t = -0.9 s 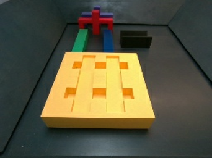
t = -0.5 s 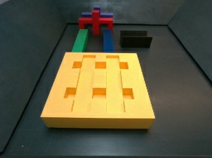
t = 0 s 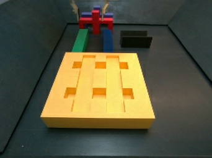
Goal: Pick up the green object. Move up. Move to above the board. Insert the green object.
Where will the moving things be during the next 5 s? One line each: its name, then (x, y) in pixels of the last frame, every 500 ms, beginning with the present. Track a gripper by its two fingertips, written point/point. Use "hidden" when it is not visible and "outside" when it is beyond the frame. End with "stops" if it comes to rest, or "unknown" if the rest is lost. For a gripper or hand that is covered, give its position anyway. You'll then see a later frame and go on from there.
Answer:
green rectangular bar: (81, 43) (81, 43) (80, 43) (80, 43) (79, 43) (78, 43) (77, 42) (76, 36) (73, 20) hidden hidden
robot gripper: (79, 21)/(102, 21) (72, 34)/(94, 34) (67, 40)/(88, 41) (66, 42)/(86, 43) (67, 42)/(85, 43) (70, 41)/(84, 43) (72, 41)/(83, 42) (72, 34)/(83, 35) (72, 29)/(83, 30) outside outside

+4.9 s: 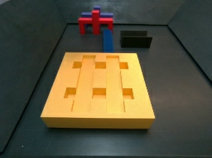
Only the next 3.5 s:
green rectangular bar: hidden hidden (109, 1) (108, 16) (108, 42) (99, 55) (90, 68) (83, 79)
robot gripper: outside outside outside outside (96, 36)/(120, 37) (89, 48)/(110, 50) (82, 60)/(101, 62) (76, 70)/(94, 72)

